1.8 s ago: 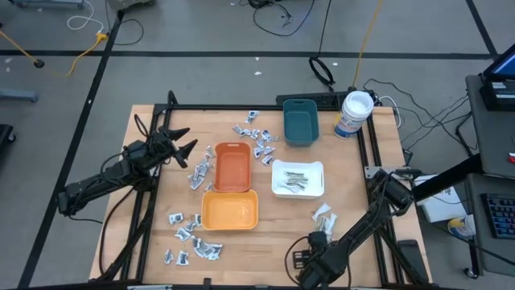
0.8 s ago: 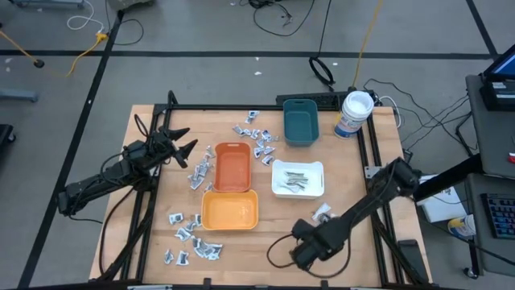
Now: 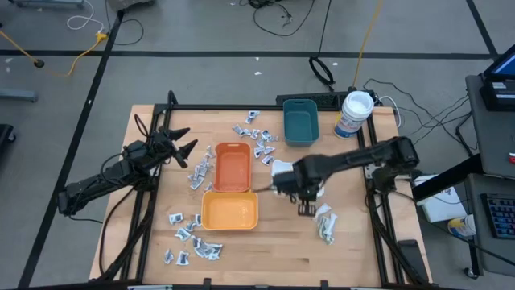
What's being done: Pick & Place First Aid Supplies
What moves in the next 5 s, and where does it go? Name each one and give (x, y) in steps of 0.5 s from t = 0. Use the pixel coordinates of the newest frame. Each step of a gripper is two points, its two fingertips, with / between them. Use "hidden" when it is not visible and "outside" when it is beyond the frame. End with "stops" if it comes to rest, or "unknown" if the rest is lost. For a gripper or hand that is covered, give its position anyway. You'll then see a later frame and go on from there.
green sachet: (297, 196) (295, 179) stops
white packet: (324, 228) (324, 228) (324, 228) (324, 228) (324, 228) (324, 228) (324, 228) (324, 228) (324, 228) (330, 229) (339, 230)
green sachet: (327, 236) (327, 236) (327, 236) (327, 236) (327, 236) (327, 236) (327, 236) (327, 236) (327, 236) (331, 236) (339, 237)
robot's right gripper: (307, 194)/(307, 193) (300, 175)/(300, 175) (300, 180)/(300, 180) (299, 183)/(299, 177) (299, 183)/(303, 174) (304, 194)/(310, 186) (320, 210)/(327, 205) (328, 215)/(336, 212) (328, 216)/(336, 215) stops

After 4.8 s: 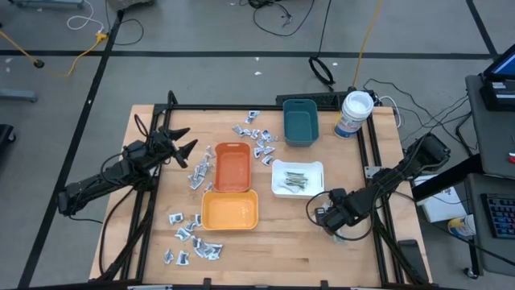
robot's right gripper: (332, 215)/(333, 215) (330, 216)/(330, 216) (333, 215)/(333, 215) (326, 202)/(326, 201) (304, 181)/(305, 180) (293, 171)/(293, 171) (284, 174)/(284, 174) (284, 179)/(284, 173) (288, 173)/(294, 165) (292, 178)/(301, 172) (311, 200)/(320, 193)

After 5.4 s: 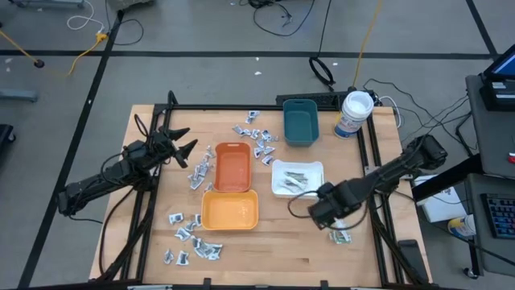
white packet: (341, 230) (341, 230) (341, 230) (341, 230) (341, 230) hidden (316, 197) (309, 192) (300, 186) (293, 181) (293, 182)
robot's right gripper: (330, 215)/(339, 208) (341, 227)/(350, 220) (338, 231)/(346, 225) (339, 232)/(343, 229) (345, 227)/(345, 227) (346, 218)/(346, 218) (329, 197)/(329, 197) (310, 182)/(310, 182) (297, 176)/(297, 176) (292, 178)/(292, 178) (291, 178)/(294, 168)

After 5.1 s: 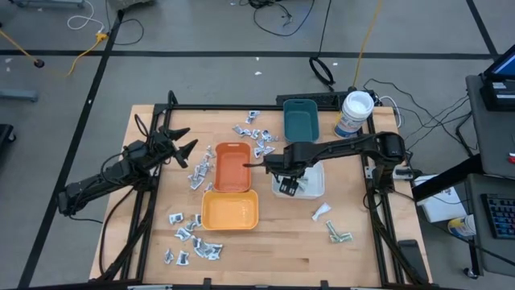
green sachet: (333, 231) (333, 231) (333, 231) (333, 231) hidden hidden (333, 231) hidden hidden (305, 188) (297, 181)
robot's right gripper: (291, 179)/(295, 167) (293, 181)/(302, 170) (298, 196)/(308, 185) (314, 216)/(325, 206) (326, 228)/(337, 218) (323, 234)/(332, 226) (328, 232)/(330, 230) (331, 227)/(331, 226) (328, 219)/(328, 219) (312, 188)/(312, 188) (300, 174)/(300, 174)

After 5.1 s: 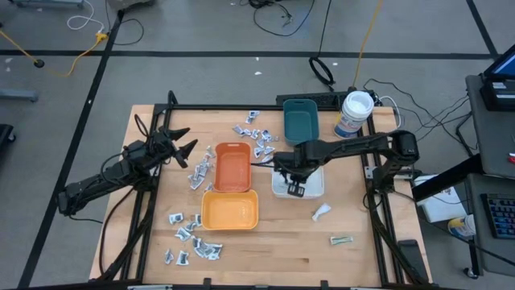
green sachet: (341, 239) (341, 239) (341, 239) hidden hidden hidden hidden hidden hidden hidden (303, 179)
robot's right gripper: (296, 175)/(296, 174) (294, 179)/(295, 173) (299, 189)/(300, 174) (315, 213)/(314, 197) (336, 237)/(332, 220) (347, 244)/(344, 229) (349, 241)/(346, 231) (347, 239)/(347, 239) (347, 238)/(347, 238) (318, 201)/(318, 201) (308, 173)/(308, 173)

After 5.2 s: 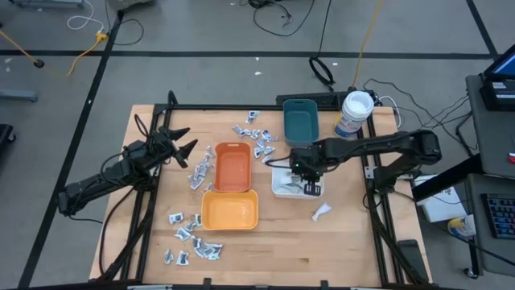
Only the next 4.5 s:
robot's right gripper: (305, 175)/(305, 175) (302, 178)/(303, 172) (300, 189)/(299, 178) (305, 205)/(300, 194) (321, 218)/(313, 208) (320, 219)/(313, 210) (317, 218)/(312, 210) (316, 217)/(312, 211) (324, 220)/(321, 212) (326, 216)/(327, 208)

